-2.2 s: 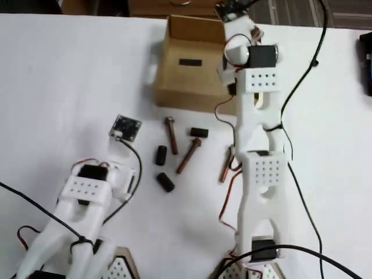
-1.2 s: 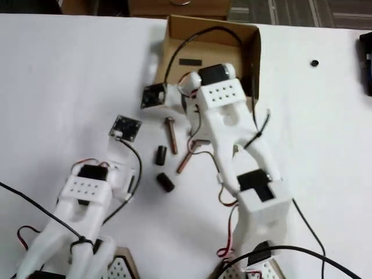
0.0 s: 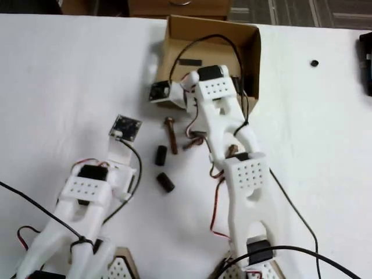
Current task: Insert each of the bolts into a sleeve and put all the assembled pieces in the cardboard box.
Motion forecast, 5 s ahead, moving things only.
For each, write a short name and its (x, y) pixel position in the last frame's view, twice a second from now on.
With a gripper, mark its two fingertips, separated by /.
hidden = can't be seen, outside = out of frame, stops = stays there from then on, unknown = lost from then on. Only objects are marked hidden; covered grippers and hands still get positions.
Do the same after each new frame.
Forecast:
copper-coloured bolt: (192, 144) (179, 135) (179, 135) (179, 135) (179, 135) (179, 135) (179, 135) (179, 135) (181, 135) stops
left gripper: (118, 174)/(126, 177) (118, 174)/(126, 177) (118, 174)/(126, 177) (116, 173)/(124, 175) (109, 169)/(118, 170) (125, 152)/(136, 153) (140, 135)/(154, 137) (151, 127)/(167, 127) (159, 128)/(175, 126) (165, 132)/(179, 130) (165, 132)/(175, 131)
right gripper: (198, 124)/(199, 140) (196, 130)/(196, 140) (194, 131)/(195, 141) (198, 125)/(198, 135) (208, 112)/(206, 121) (255, 113)/(250, 120) (302, 115)/(295, 119) (324, 125)/(315, 129) (326, 133)/(317, 138) (323, 133)/(315, 138) (315, 131)/(306, 136)

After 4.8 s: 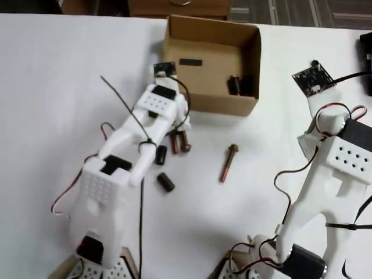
copper-coloured bolt: (173, 135) (164, 134) (159, 122) (136, 121) (127, 121) (133, 126) (144, 135) (147, 143) (152, 142) stops
black sleeve: hidden hidden hidden (193, 149) (175, 163) (160, 173) (161, 168) stops
black sleeve: (161, 155) (158, 156) (153, 156) (153, 156) (153, 156) (153, 156) (153, 156) (153, 156) hidden hidden hidden
left gripper: (167, 133)/(181, 131) (161, 131)/(167, 131) (155, 117)/(163, 117) (128, 115)/(139, 114) (118, 115)/(129, 113) (124, 119)/(134, 116) (135, 127)/(145, 125) (138, 136)/(148, 134) (143, 133)/(153, 132) stops
right gripper: (322, 133)/(313, 138) (305, 129)/(296, 134) (268, 146)/(258, 151) (211, 149)/(199, 154) (181, 162)/(169, 169) (167, 171)/(154, 179) (168, 167)/(155, 174) stops

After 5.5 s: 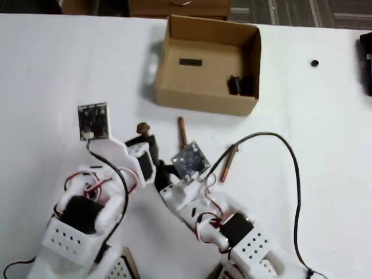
copper-coloured bolt: (151, 145) (151, 145) (152, 146) (155, 154) (159, 159) (169, 160) (200, 142) (228, 109) (230, 71) (226, 62) (225, 74)
black sleeve: (162, 168) (162, 168) (161, 170) (161, 169) (163, 167) (170, 163) (200, 141) (227, 107) hidden hidden hidden
left gripper: (142, 137)/(153, 135) (142, 137)/(153, 135) (143, 137)/(153, 136) (144, 143)/(163, 142) (147, 146)/(173, 152) (150, 145)/(183, 154) (137, 139)/(173, 140) (119, 153)/(140, 152) (114, 170)/(124, 169) stops
right gripper: (169, 166)/(156, 173) (169, 166)/(156, 173) (167, 167)/(155, 174) (168, 166)/(155, 173) (169, 165)/(157, 172) (176, 159)/(163, 166) (204, 135)/(191, 140) (231, 103)/(217, 106) (235, 67)/(223, 70) (232, 60)/(222, 61) (231, 72)/(220, 74)

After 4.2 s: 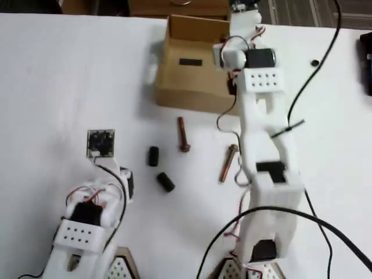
copper-coloured bolt: (227, 55) (226, 67) (225, 78) (224, 83) stops
black sleeve: (165, 183) (165, 183) (165, 183) (165, 183) (165, 183) (165, 183) (165, 183) hidden hidden hidden (258, 104)
left gripper: (115, 173)/(124, 172) (115, 172)/(125, 172) (115, 172)/(125, 171) (115, 172)/(124, 171) (112, 173)/(122, 172) (105, 174)/(115, 173) (78, 178)/(87, 175) (68, 182)/(77, 178) (66, 183)/(75, 179) (70, 182)/(79, 178) (107, 157)/(119, 156)
right gripper: (233, 52)/(223, 54) (232, 65)/(221, 66) (230, 77)/(220, 79) (236, 76)/(224, 78) (243, 69)/(231, 72) (231, 121)/(219, 126) (175, 174)/(164, 184) (168, 177)/(158, 186) (169, 177)/(160, 185) (168, 158)/(160, 165) (246, 115)/(235, 120)

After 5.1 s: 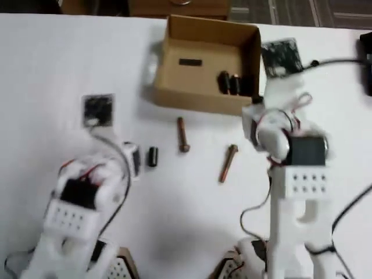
copper-coloured bolt: (183, 135) (183, 135) (181, 137) (178, 139) (168, 142) (127, 144) (104, 146) (108, 147) (111, 148) stops
black sleeve: (258, 104) (282, 124) (284, 127) (285, 130) (285, 133) (281, 133) (278, 132) (276, 131) (274, 130) (273, 130) (272, 133)
left gripper: (116, 151)/(129, 151) (166, 127)/(184, 126) (168, 132)/(183, 131) (171, 138)/(182, 136) (165, 142)/(173, 141) (125, 142)/(131, 146) (102, 139)/(112, 143) (106, 133)/(128, 128) (109, 126)/(144, 112) (95, 120)/(129, 117) (69, 115)/(92, 134)
right gripper: (265, 106)/(254, 109) (285, 126)/(273, 128) (286, 129)/(274, 132) (287, 132)/(275, 135) (288, 135)/(275, 137) (284, 134)/(271, 137) (281, 133)/(268, 136) (279, 132)/(267, 135) (277, 131)/(265, 134) (276, 132)/(263, 135) (275, 134)/(262, 137)

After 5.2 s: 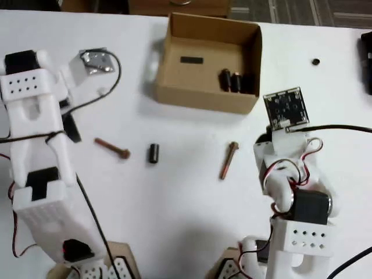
copper-coloured bolt: (113, 148) (113, 148) (113, 148) (113, 148) (113, 149) (113, 150) (112, 151) (113, 155) (114, 152) (112, 125) (99, 74)
black sleeve: (271, 134) (269, 138) (267, 142) (268, 141) (269, 136) (270, 132) (270, 131) (270, 131) (270, 131) (264, 129) (252, 121)
left gripper: (59, 113)/(78, 141) (93, 116)/(102, 145) (101, 127)/(107, 155) (111, 134)/(115, 161) (110, 137)/(112, 161) (108, 139)/(109, 160) (106, 139)/(106, 159) (108, 144)/(110, 165) (109, 146)/(111, 158) (111, 120)/(115, 128) (99, 68)/(106, 73)
right gripper: (275, 135)/(262, 138) (273, 139)/(260, 142) (271, 143)/(259, 146) (272, 142)/(259, 145) (272, 137)/(260, 140) (273, 132)/(260, 135) (273, 131)/(260, 134) (273, 131)/(260, 134) (273, 131)/(260, 134) (268, 129)/(255, 133) (256, 121)/(244, 125)

